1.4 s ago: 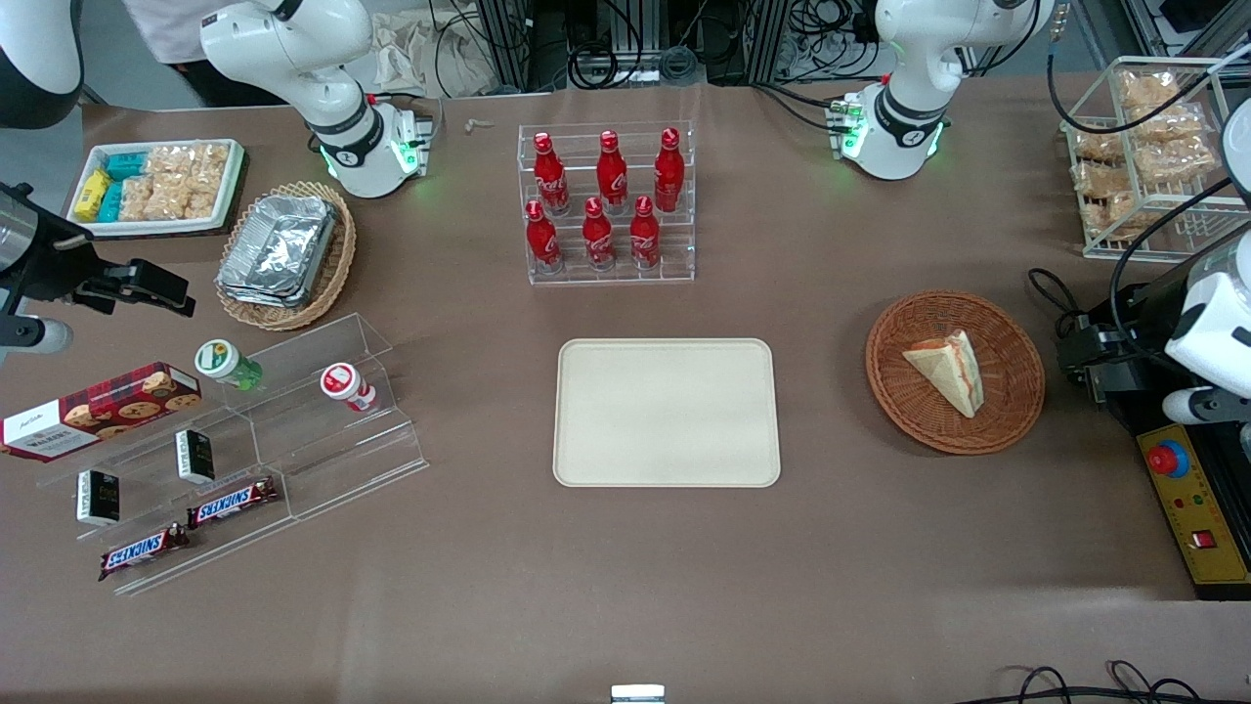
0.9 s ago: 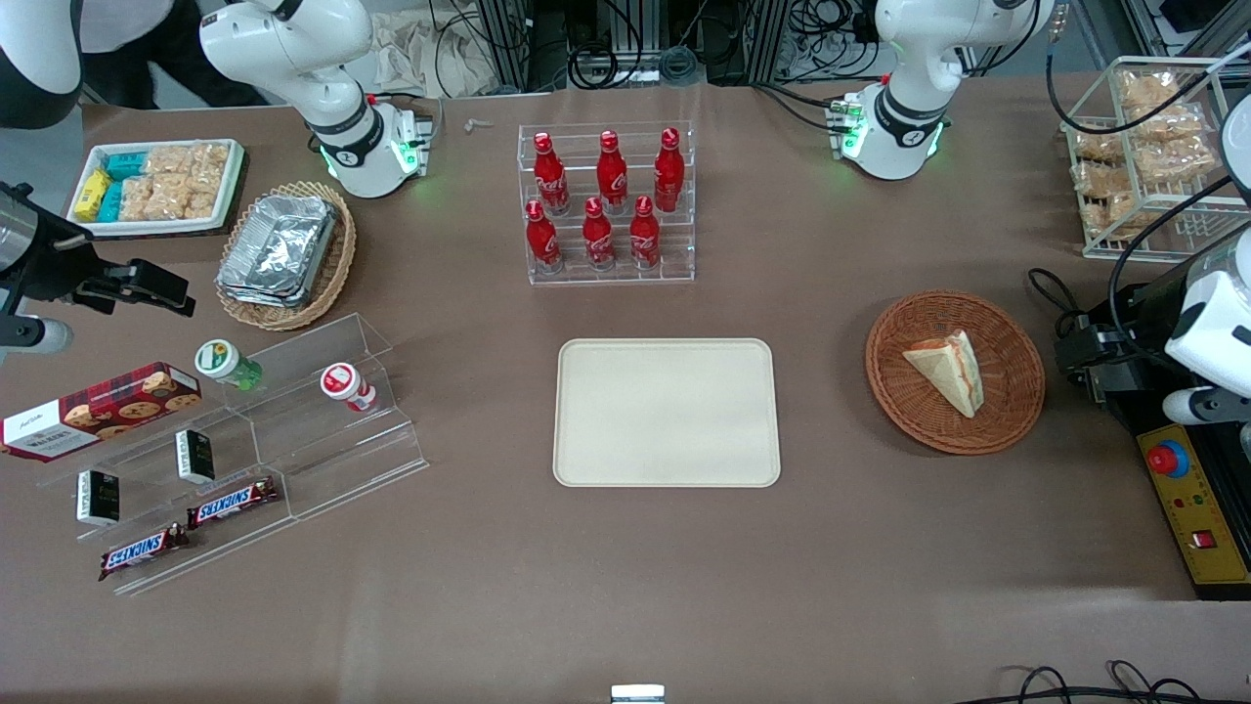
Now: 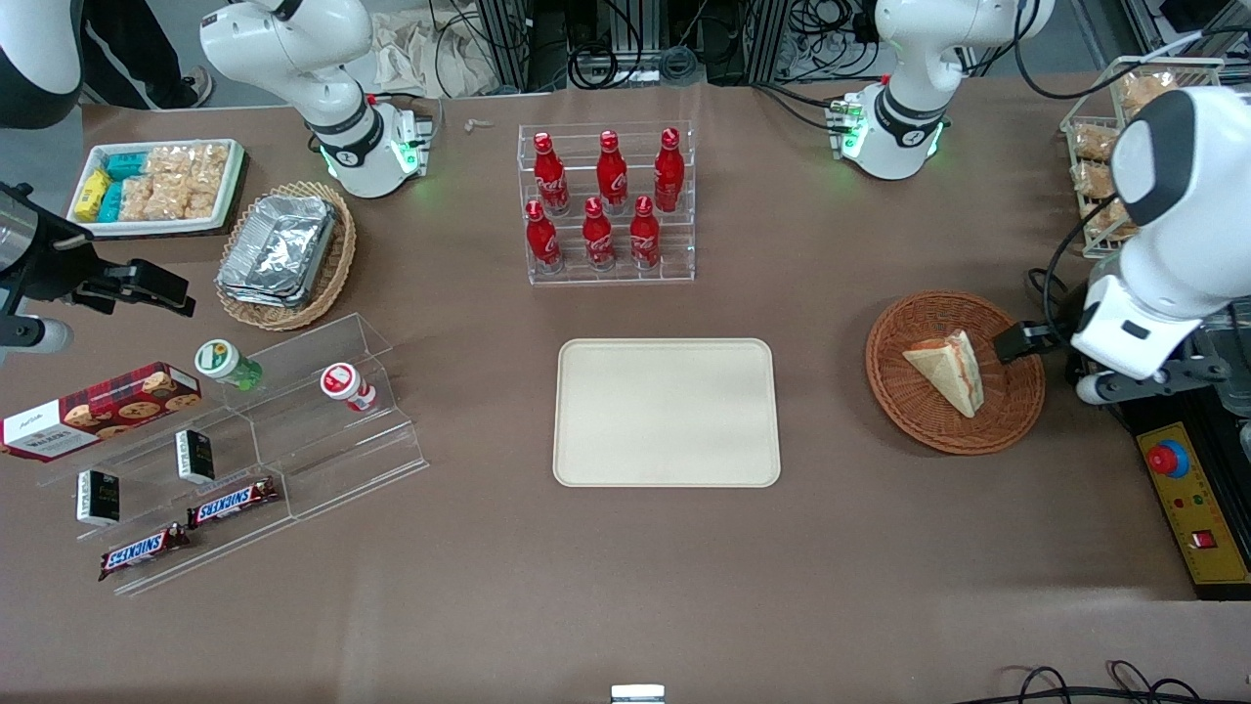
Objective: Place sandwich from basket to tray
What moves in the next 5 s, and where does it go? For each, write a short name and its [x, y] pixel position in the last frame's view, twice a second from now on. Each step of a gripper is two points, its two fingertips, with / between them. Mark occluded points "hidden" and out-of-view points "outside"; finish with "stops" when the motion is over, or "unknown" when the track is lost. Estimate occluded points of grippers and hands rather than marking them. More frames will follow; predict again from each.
triangular sandwich: [950, 370] [950, 370] [950, 370] [950, 370] [950, 371] [956, 373] [988, 377] [997, 377] [916, 381] [836, 383] hidden
gripper: [1002, 359]/[1071, 345] [962, 355]/[1019, 336] [940, 361]/[990, 339] [934, 377]/[977, 350] [937, 374]/[966, 352] [947, 366]/[955, 359] [988, 368]/[997, 362] [1009, 369]/[1018, 362] [917, 371]/[927, 367] [840, 370]/[850, 368] [772, 399]/[781, 398]

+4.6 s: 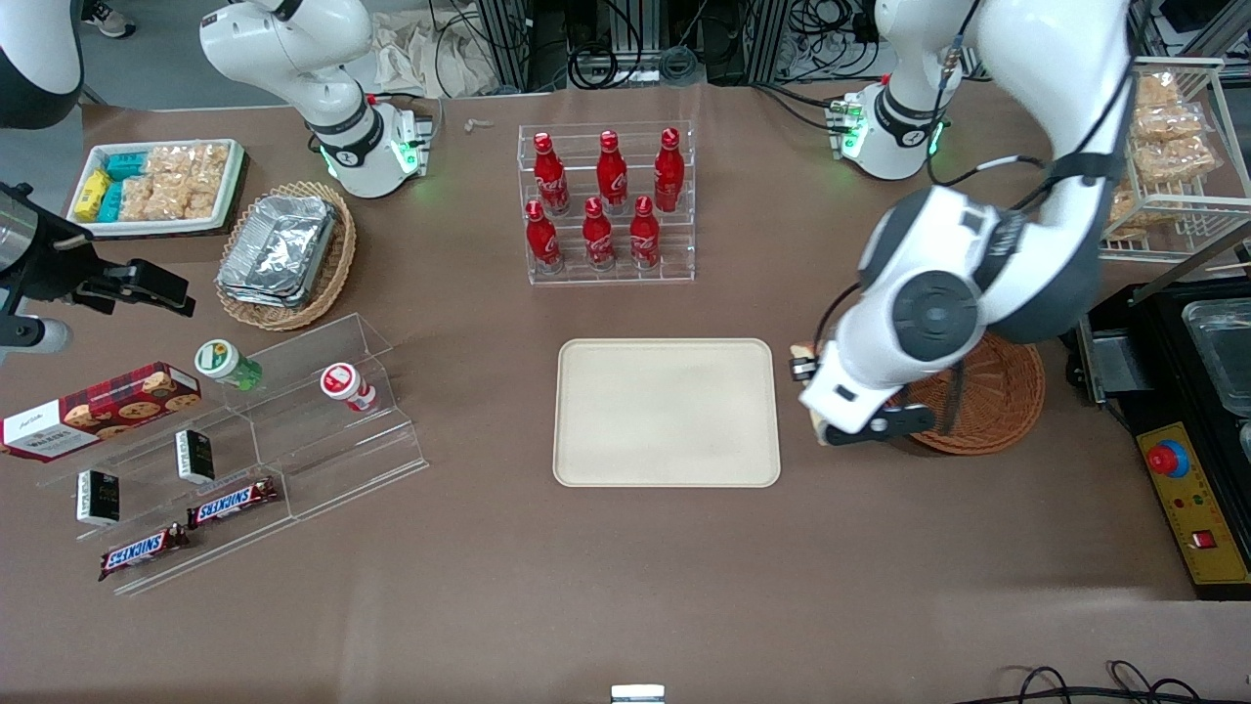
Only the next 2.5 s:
triangular sandwich: [819, 383] hidden hidden hidden [739, 424] [739, 424]
gripper: [823, 374]/[833, 372] [764, 402]/[773, 401] [739, 406]/[748, 405] [734, 408]/[766, 407] [797, 410]/[858, 401] [912, 399]/[983, 384]

